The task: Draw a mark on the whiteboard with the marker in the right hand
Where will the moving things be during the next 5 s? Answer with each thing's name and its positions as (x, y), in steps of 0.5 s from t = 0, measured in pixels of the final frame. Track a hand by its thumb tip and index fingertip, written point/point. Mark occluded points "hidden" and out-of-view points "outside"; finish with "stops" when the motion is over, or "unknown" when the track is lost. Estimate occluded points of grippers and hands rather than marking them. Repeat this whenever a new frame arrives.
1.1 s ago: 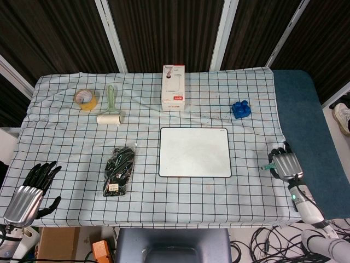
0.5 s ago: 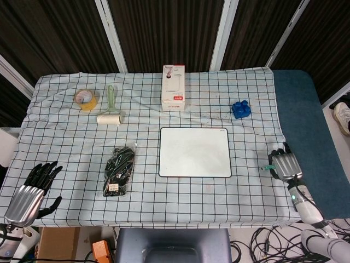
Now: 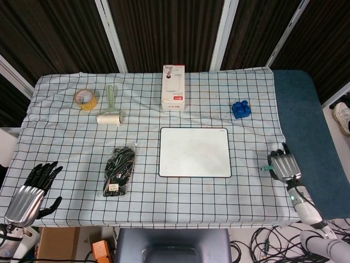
green and white marker: (275, 167) (275, 167) (274, 167) (273, 168) (270, 166) (255, 154) (219, 138) (198, 142) (199, 145) (201, 151) (202, 159)
right robot hand: (270, 169)/(270, 163) (270, 169)/(269, 164) (269, 170)/(268, 164) (268, 171)/(267, 165) (265, 169)/(264, 163) (249, 155)/(251, 149) (216, 136)/(218, 131) (196, 142)/(198, 138) (196, 144)/(199, 140) (198, 150)/(200, 145) (198, 158)/(200, 153)

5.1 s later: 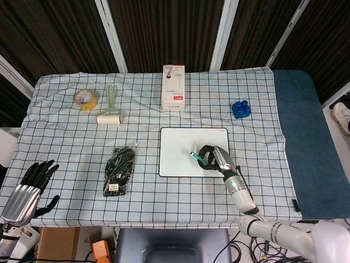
green and white marker: (202, 161) (205, 153) (202, 151) (200, 152) (200, 152) (202, 153) (208, 151) (218, 144) (244, 150) (268, 160) (269, 161)
right robot hand: (199, 160)/(200, 155) (201, 153)/(203, 148) (199, 151)/(201, 146) (197, 153)/(199, 148) (197, 153)/(199, 148) (198, 153)/(200, 148) (204, 151)/(206, 146) (214, 144)/(216, 140) (240, 152)/(241, 146) (263, 165)/(261, 151) (273, 175)/(270, 149)

